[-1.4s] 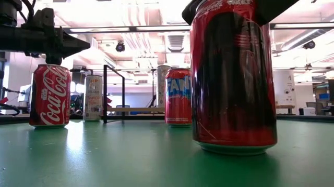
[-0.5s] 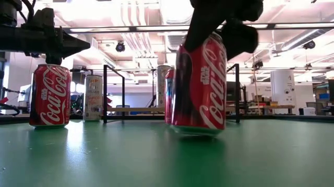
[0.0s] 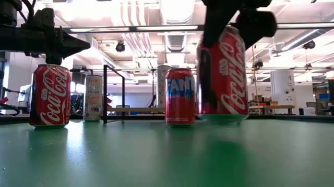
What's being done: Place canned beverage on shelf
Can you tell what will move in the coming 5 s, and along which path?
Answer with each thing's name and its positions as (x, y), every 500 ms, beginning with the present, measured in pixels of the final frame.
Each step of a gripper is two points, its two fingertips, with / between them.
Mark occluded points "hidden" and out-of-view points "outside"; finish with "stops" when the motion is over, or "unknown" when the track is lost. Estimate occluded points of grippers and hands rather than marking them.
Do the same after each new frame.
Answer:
red Coca-Cola can: (223, 75) (227, 79) (231, 84) (235, 89) (237, 89) (238, 90) (239, 90) (239, 90) (239, 90) (241, 83) (225, 48)
robot's right gripper: (201, 75)/(220, 87) (213, 87)/(238, 95) (213, 90)/(238, 96) (214, 90)/(238, 96) (216, 91)/(238, 96) (212, 93)/(240, 99) (210, 89)/(252, 102) (205, 90)/(252, 104) (205, 107)/(252, 118) (210, 106)/(246, 114) (203, 51)/(228, 55)

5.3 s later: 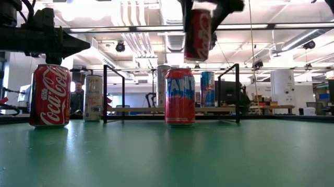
red Coca-Cola can: (198, 35) (183, 56) (162, 69) (154, 72) (154, 77) (155, 82) (156, 86) stops
robot's right gripper: (186, 46)/(206, 51) (170, 65)/(186, 71) (152, 76)/(168, 80) (144, 77)/(159, 81) (148, 83)/(163, 86) (146, 90)/(161, 93) (146, 90)/(160, 93) (145, 90)/(160, 93) (146, 93)/(160, 96) (144, 93)/(162, 97) (143, 90)/(163, 95)

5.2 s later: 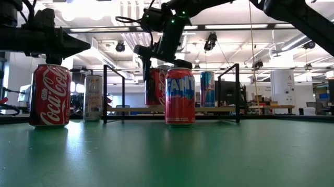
red Coca-Cola can: (156, 88) (156, 88) (161, 87) (166, 87) (171, 87) (177, 87) (182, 87) (186, 87) (187, 87) (187, 87) (183, 87)
robot's right gripper: (144, 90)/(165, 95) (144, 89)/(165, 95) (145, 89)/(161, 94) (151, 90)/(168, 94) (163, 92)/(181, 95) (167, 91)/(184, 95) (176, 93)/(193, 95) (176, 94)/(195, 95) (175, 95)/(197, 95) (176, 92)/(196, 92) (175, 92)/(193, 92)

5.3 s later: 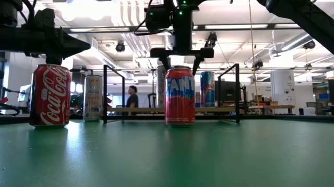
red Coca-Cola can: (181, 86) (181, 87) (181, 87) (181, 87) (181, 87) (181, 87) (175, 84) (169, 82) (168, 83) (168, 85) (167, 87)
robot's right gripper: (170, 90)/(189, 92) (172, 92)/(191, 92) (170, 93)/(193, 93) (169, 73)/(193, 79) (174, 81)/(196, 87) (170, 91)/(193, 96) (172, 93)/(189, 96) (159, 84)/(176, 88) (158, 85)/(175, 89) (159, 89)/(175, 93) (158, 91)/(175, 95)

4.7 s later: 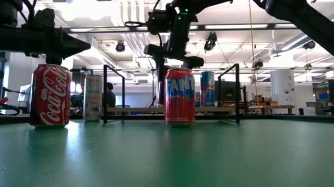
robot's right gripper: (159, 91)/(176, 95) (157, 90)/(174, 94) (155, 86)/(176, 92) (180, 62)/(204, 68) (208, 61)/(234, 72) (219, 63)/(232, 85) (236, 60)/(238, 82) (243, 65)/(243, 83) (243, 68)/(244, 86) stops

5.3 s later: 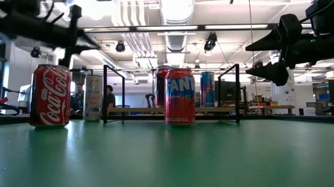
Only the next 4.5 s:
robot's left gripper: (103, 48)/(103, 48) (136, 47)/(136, 47) (139, 56)/(139, 56) (152, 59)/(152, 59) (155, 62)/(166, 61) (156, 62)/(168, 61) (155, 64)/(166, 62) (155, 65)/(173, 62) (154, 70)/(174, 66) (155, 83)/(174, 81)

